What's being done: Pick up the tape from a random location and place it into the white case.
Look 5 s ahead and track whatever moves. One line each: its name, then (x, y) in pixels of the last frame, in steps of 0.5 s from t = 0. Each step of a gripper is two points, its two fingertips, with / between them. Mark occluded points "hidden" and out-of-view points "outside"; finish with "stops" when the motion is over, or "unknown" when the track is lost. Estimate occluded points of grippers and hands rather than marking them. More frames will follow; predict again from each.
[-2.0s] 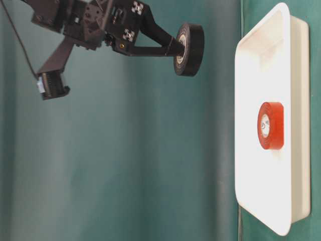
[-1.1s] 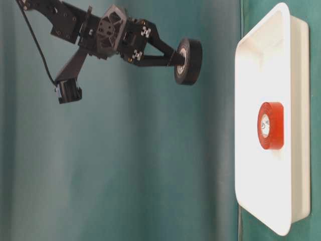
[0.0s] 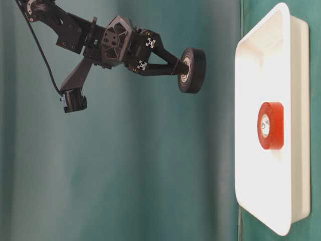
black tape roll: (192, 71) (192, 71) (208, 72) (252, 76) (270, 70) (272, 70) (274, 69) stops
right gripper: (193, 70)/(191, 70) (193, 70)/(191, 70) (208, 71)/(206, 72) (251, 76)/(248, 76) (270, 70)/(266, 70) (272, 70)/(265, 70) (273, 69)/(261, 70) (258, 69)/(247, 70) (227, 70)/(219, 71) (223, 72)/(209, 75) (226, 74)/(203, 81)

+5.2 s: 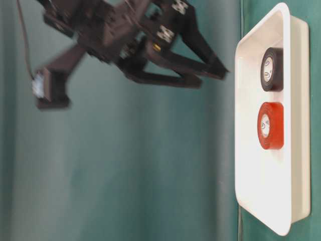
right gripper: (227, 75)/(201, 83) (168, 22)/(151, 38) outside outside outside outside outside outside outside outside outside
left gripper: outside outside outside outside outside outside outside (151, 240)/(153, 238) (150, 165)/(156, 177) (152, 114)/(150, 117) (154, 107)/(149, 105)

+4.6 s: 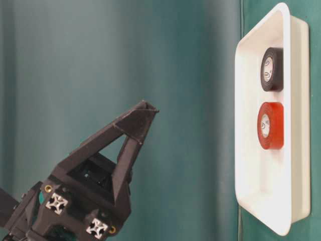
left gripper: (152, 106)/(148, 105) (154, 107)/(150, 105) (174, 106)/(169, 104) (204, 108)/(197, 104) (221, 114)/(208, 108) (243, 137)/(216, 113) (254, 140)/(223, 108) (264, 140)/(231, 107) (274, 141)/(240, 107) (298, 141)/(261, 107) (318, 141)/(310, 108)

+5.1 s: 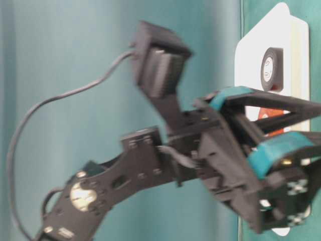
blue tape roll: hidden hidden hidden hidden (320, 113) (257, 117) (193, 120) (142, 123) (142, 123) (142, 123) (150, 154)
left gripper: (320, 141)/(320, 108) (320, 141)/(320, 110) (320, 140)/(320, 111) (320, 140)/(320, 112) (320, 140)/(320, 113) (263, 143)/(258, 119) (206, 146)/(194, 126) (160, 149)/(143, 130) (160, 149)/(144, 130) (160, 150)/(144, 131) (167, 179)/(151, 162)

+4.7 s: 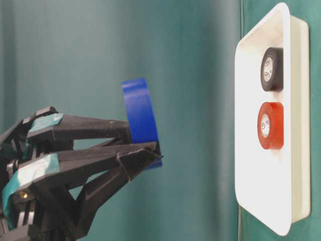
blue tape roll: (142, 124) (155, 176) (166, 213) (165, 191) (165, 176) (162, 176) (162, 176) (162, 176) (211, 179) (236, 179) (255, 177)
left gripper: (160, 150)/(143, 132) (171, 201)/(156, 185) (180, 236)/(166, 221) (178, 208)/(166, 194) (175, 179)/(167, 176) (172, 178)/(166, 176) (172, 178)/(166, 176) (172, 178)/(166, 176) (224, 181)/(215, 179) (250, 182)/(239, 180) (269, 183)/(255, 180)

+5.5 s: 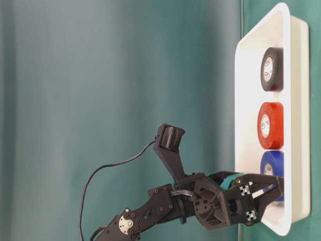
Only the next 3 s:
left gripper: (288, 184)/(271, 181) (227, 182)/(216, 180) (189, 186)/(180, 182) (182, 198)/(172, 188) (173, 212)/(162, 196) outside outside

